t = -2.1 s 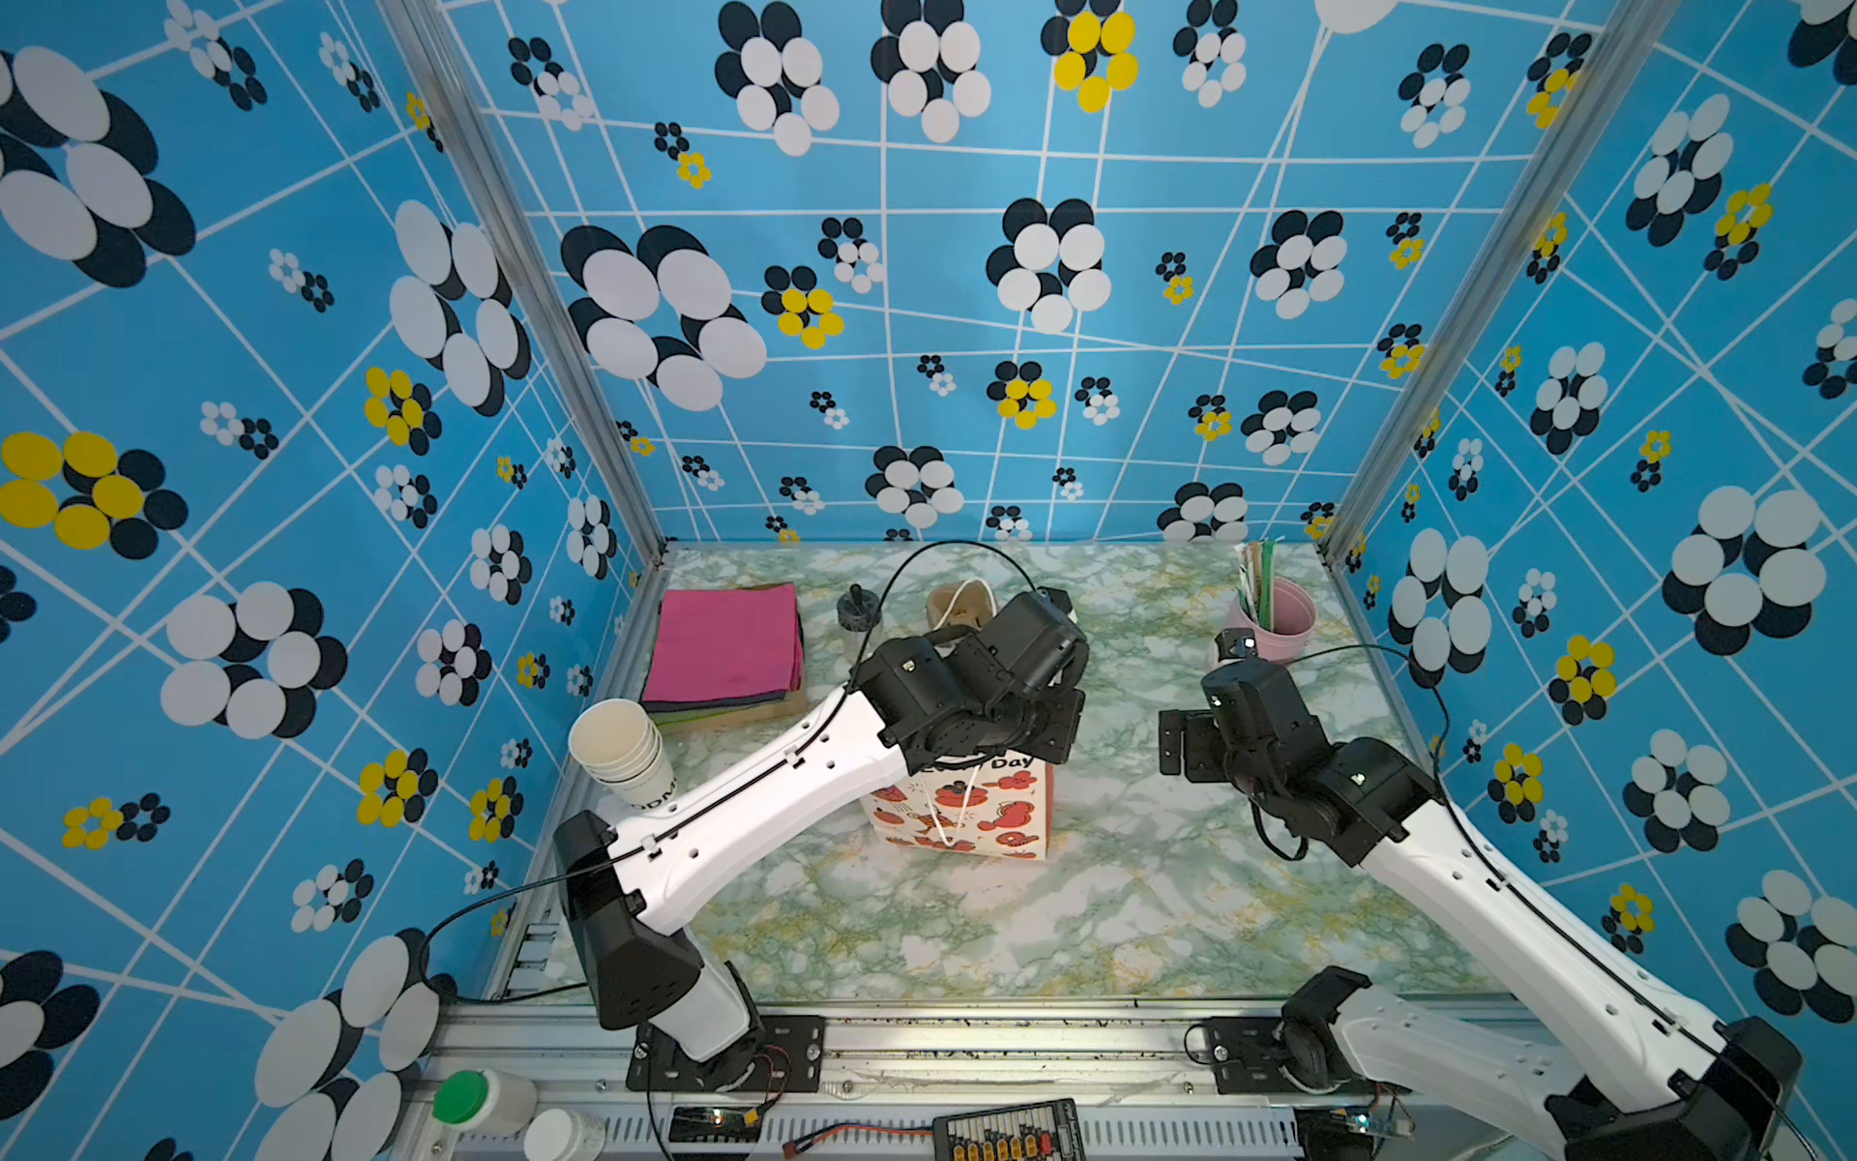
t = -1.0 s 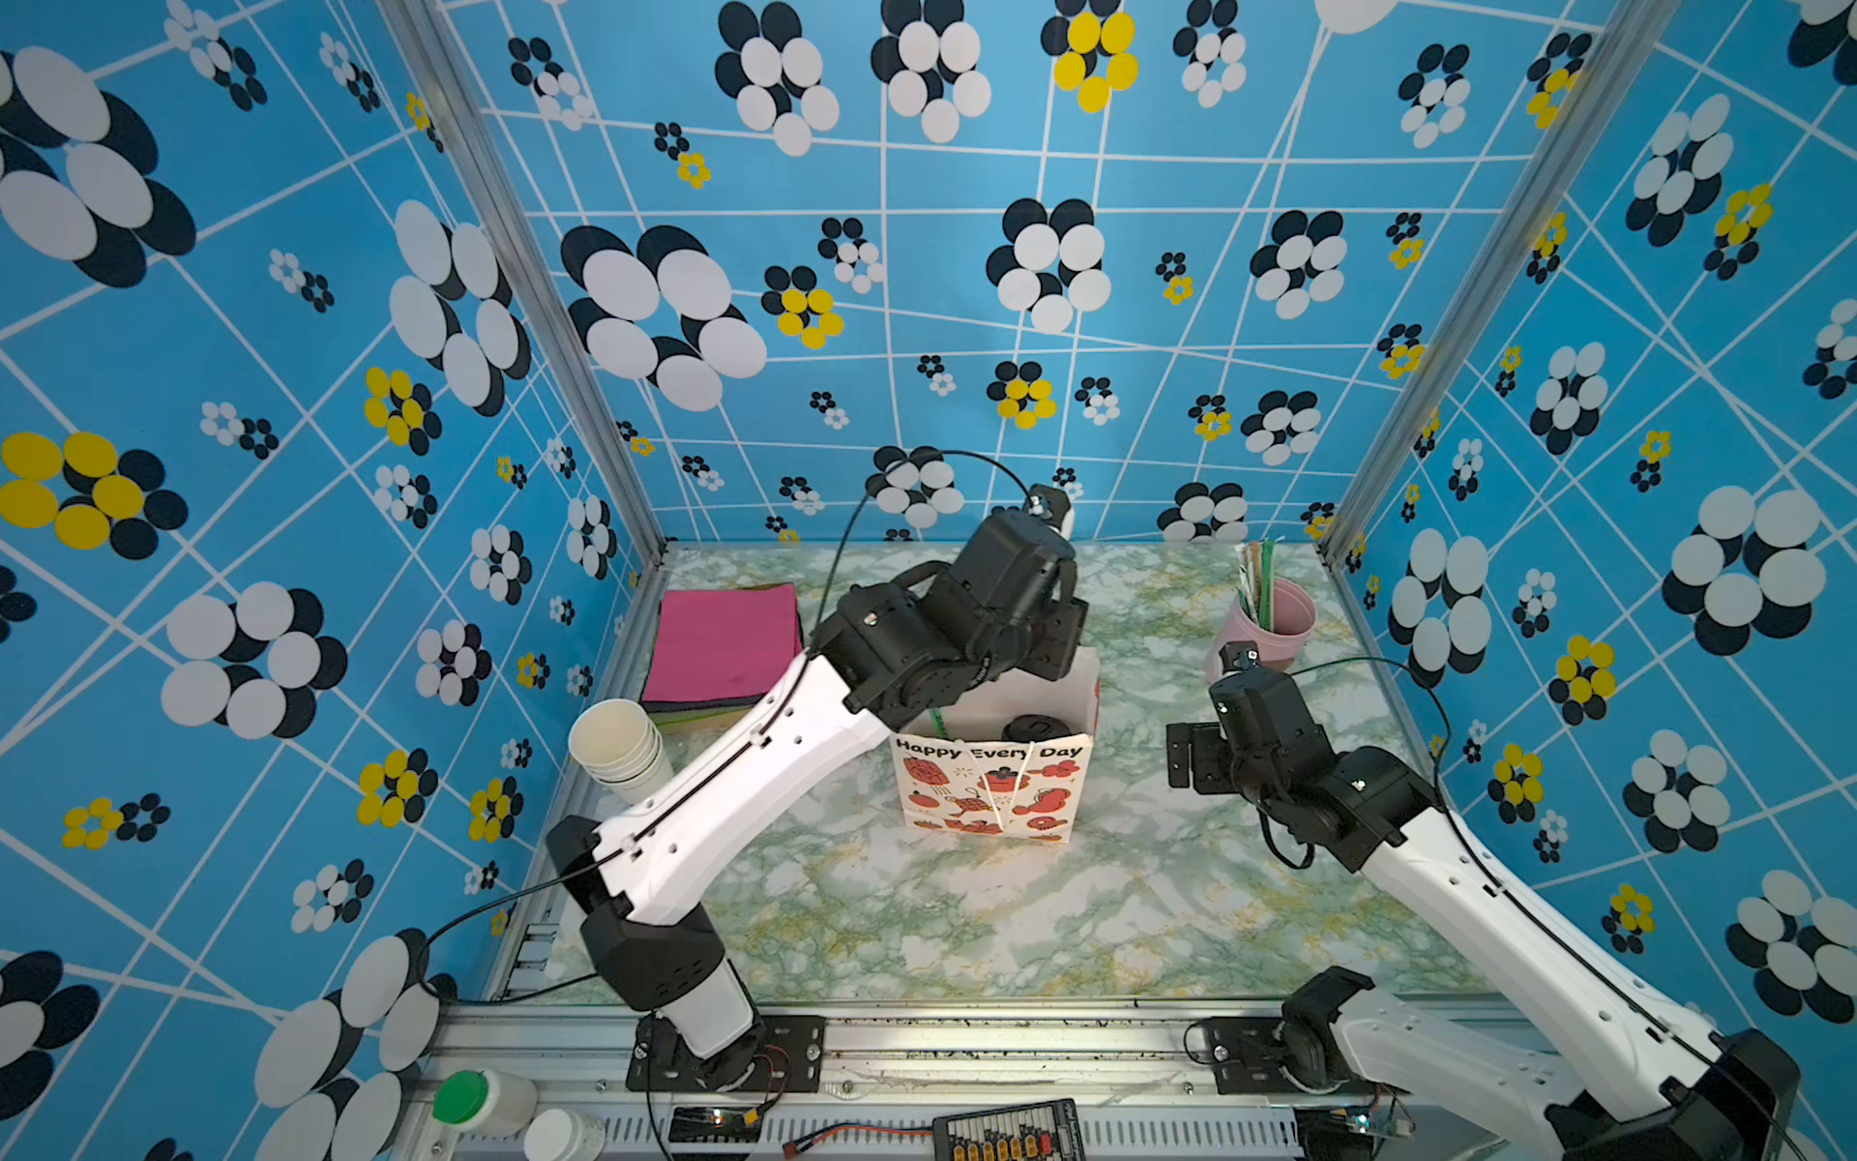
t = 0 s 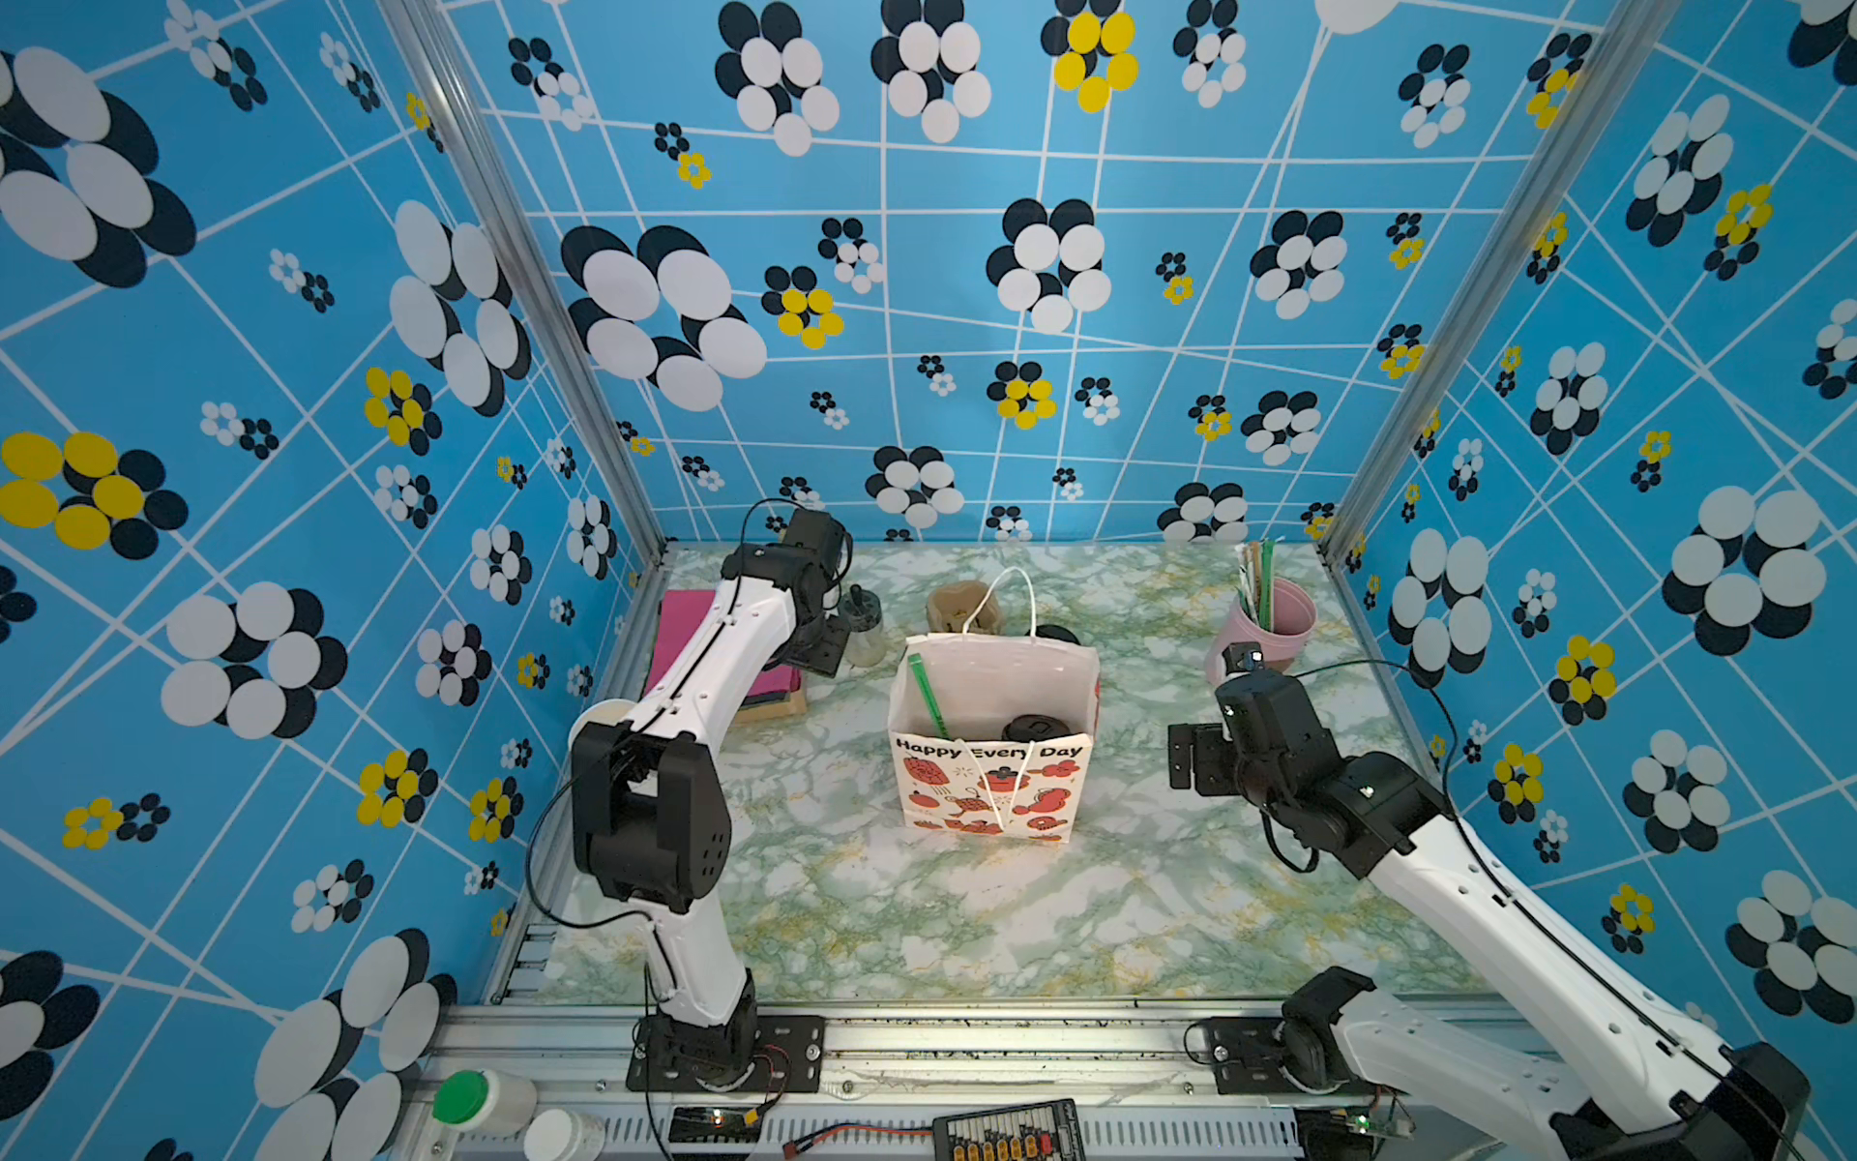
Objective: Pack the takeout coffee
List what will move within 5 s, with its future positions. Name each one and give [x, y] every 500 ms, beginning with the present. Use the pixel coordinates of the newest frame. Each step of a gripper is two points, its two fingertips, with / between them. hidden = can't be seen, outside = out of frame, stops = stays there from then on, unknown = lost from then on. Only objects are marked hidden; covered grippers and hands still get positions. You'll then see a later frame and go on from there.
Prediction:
robot's left gripper: [779, 649]/[825, 663] [776, 662]/[808, 674] [768, 664]/[797, 674] [781, 678]/[788, 681] [780, 678]/[789, 681] [780, 670]/[790, 674] [779, 670]/[791, 674] [786, 673]/[788, 674] [791, 640]/[793, 641] [762, 657]/[765, 657] [712, 666]/[714, 666]

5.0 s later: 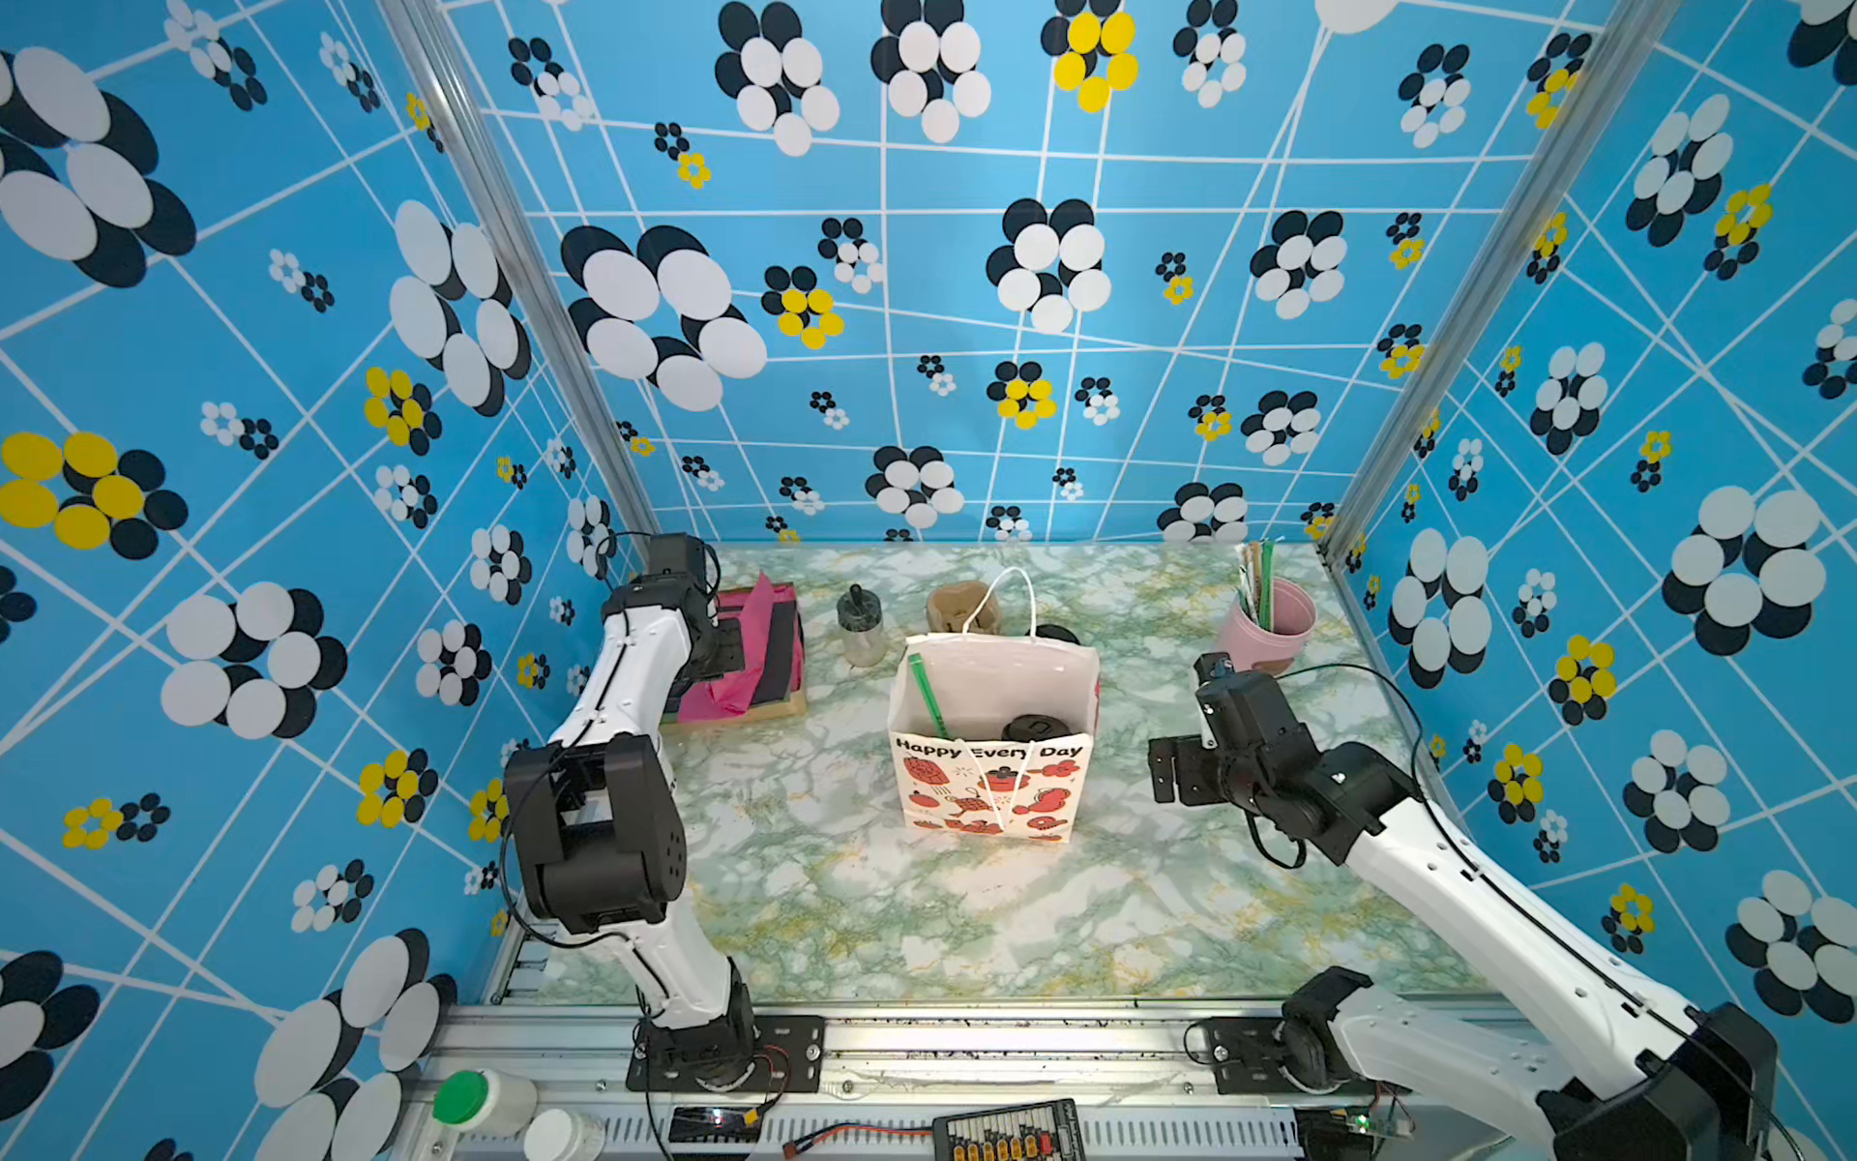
pink napkin: [725, 647] [725, 647] [722, 649] [720, 650] [720, 647] [720, 647] [720, 647] [720, 647] [729, 612] [826, 576] [945, 608]
robot's left gripper: [712, 666]/[714, 666] [684, 672]/[688, 671] [651, 672]/[698, 662] [701, 628]/[761, 634] [726, 634]/[773, 657] [726, 638]/[760, 660] [731, 641]/[750, 655] [739, 646]/[740, 648] [725, 566]/[727, 567] [799, 516]/[802, 517] [928, 591]/[929, 593]
robot's right gripper: [1151, 758]/[1231, 750] [1151, 758]/[1230, 750] [1150, 759]/[1229, 750] [1152, 757]/[1231, 749] [1156, 755]/[1235, 746] [1156, 756]/[1235, 745] [1155, 756]/[1234, 745] [1155, 756]/[1234, 746] [1158, 747]/[1239, 737] [1145, 682]/[1221, 659] [1082, 629]/[1124, 576]

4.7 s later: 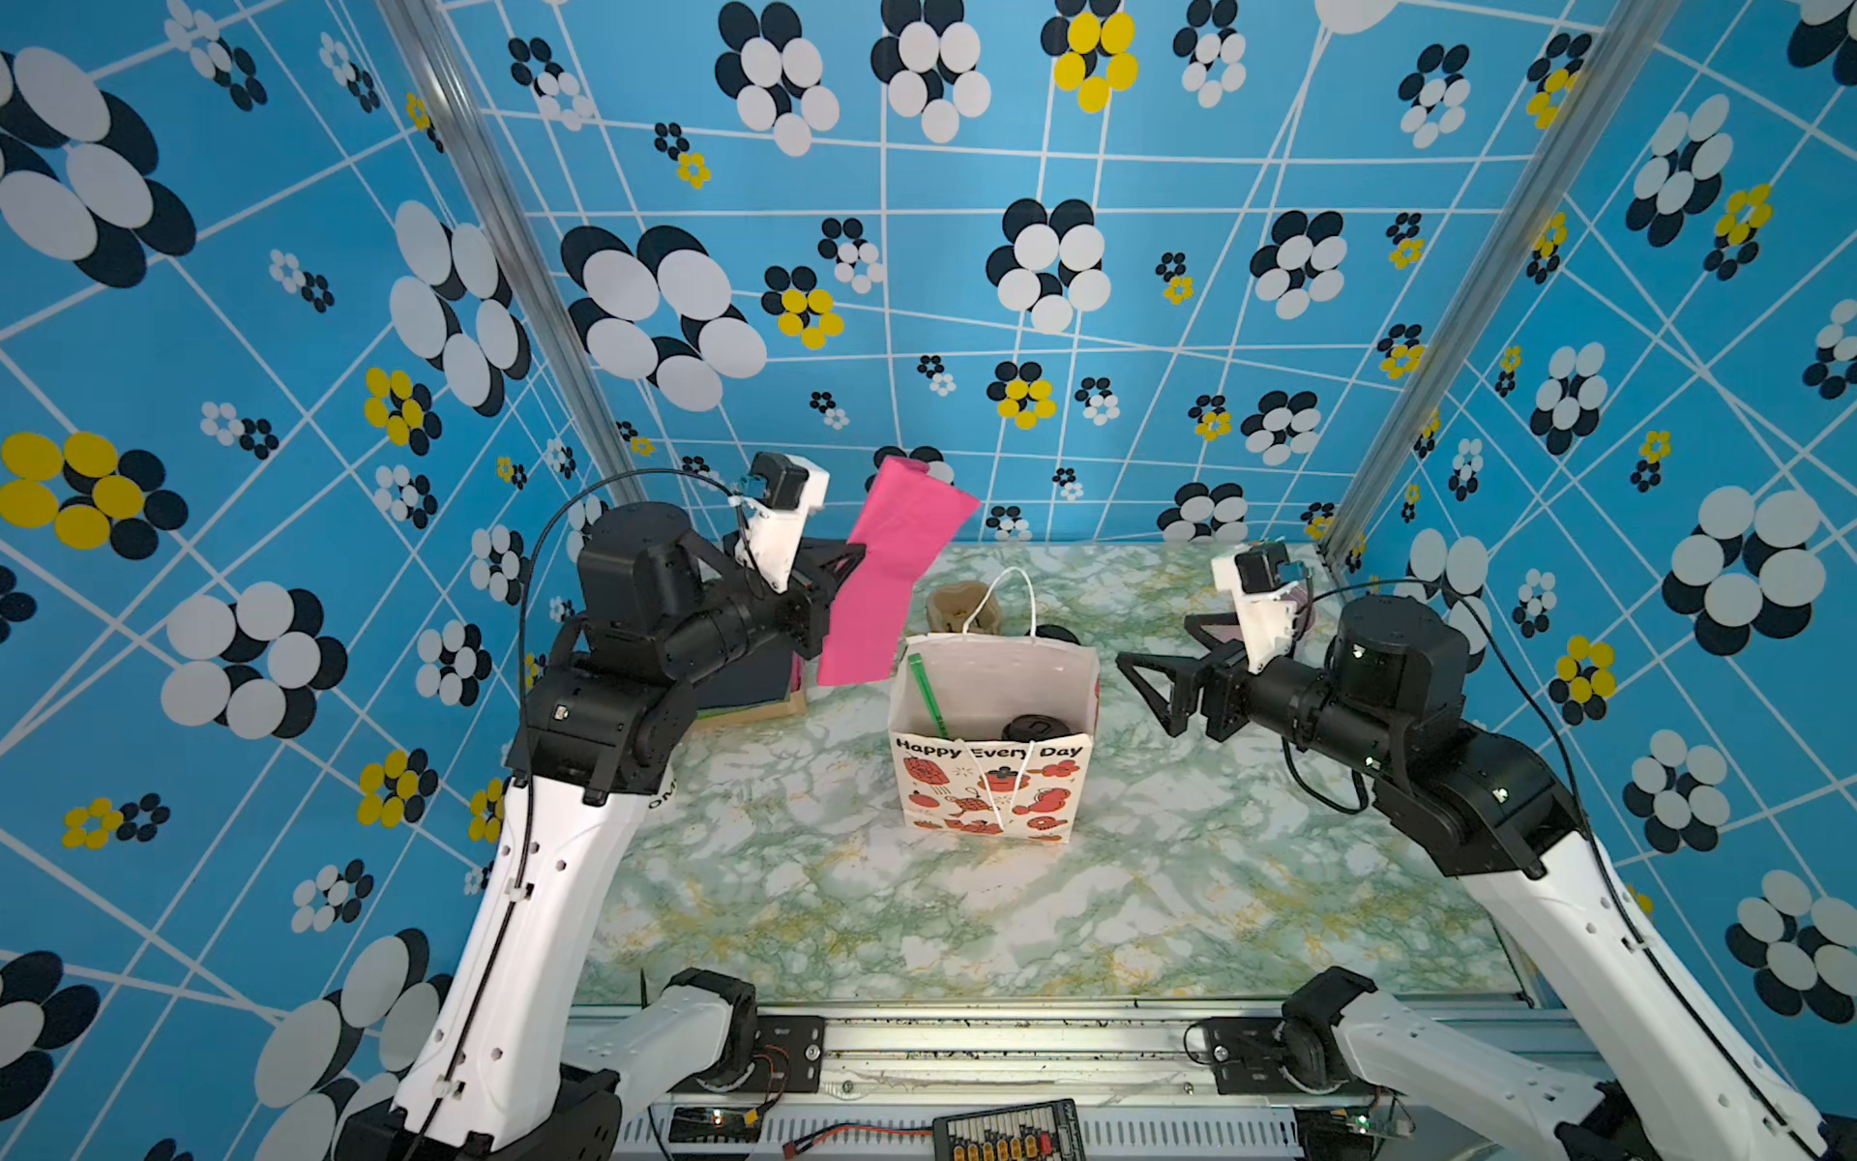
pink napkin: [888, 566] [984, 636] [995, 665] [1001, 659] [1007, 653] [1007, 618] [993, 646] [980, 674] [971, 700] [968, 719] [973, 720]
robot's left gripper: [861, 547]/[863, 549] [955, 614]/[957, 617] [977, 641]/[979, 644] [981, 662]/[982, 666] [977, 658]/[980, 668] [897, 624]/[950, 707] [861, 656]/[924, 736] [859, 674]/[921, 748] [853, 680]/[916, 754] stops
robot's right gripper: [1120, 659]/[1183, 624] [1063, 616]/[1096, 556] [1037, 625]/[1060, 537] [1024, 653]/[1028, 577] [1028, 633]/[1028, 630] [1039, 571]/[1039, 569] [1010, 592]/[1011, 590] [964, 643]/[964, 641] [960, 676]/[961, 674] [955, 702]/[955, 700] [951, 705]/[955, 694]

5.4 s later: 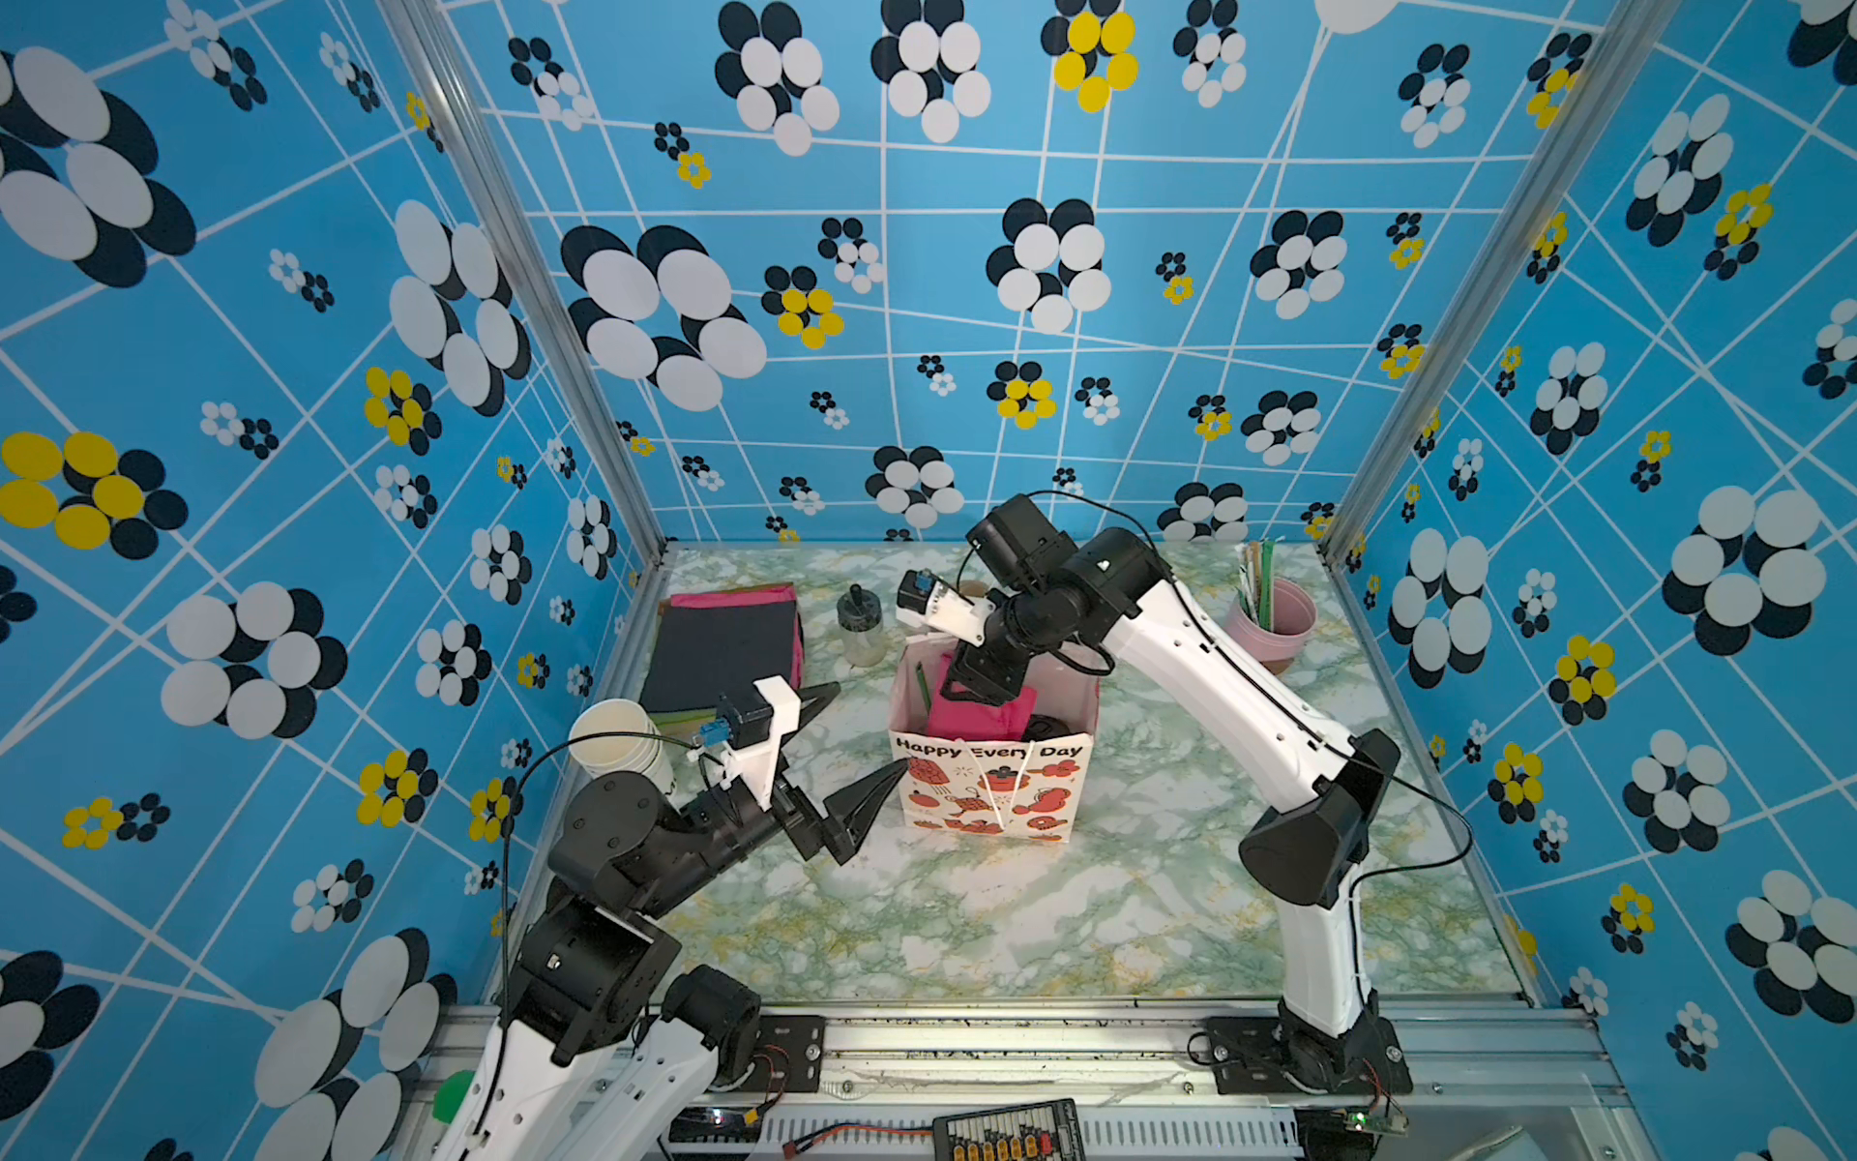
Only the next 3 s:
robot's left gripper: [841, 687]/[905, 759] [831, 686]/[899, 751] [715, 691]/[808, 696] [693, 761]/[773, 742] [707, 742]/[782, 730] [735, 699]/[807, 695] [728, 699]/[800, 694]
robot's right gripper: [945, 695]/[959, 658] [961, 648]/[990, 571] [1135, 643]/[1216, 591] [1228, 714]/[1314, 722] [1223, 716]/[1299, 726] [1214, 703]/[1286, 712] [1211, 703]/[1282, 711]

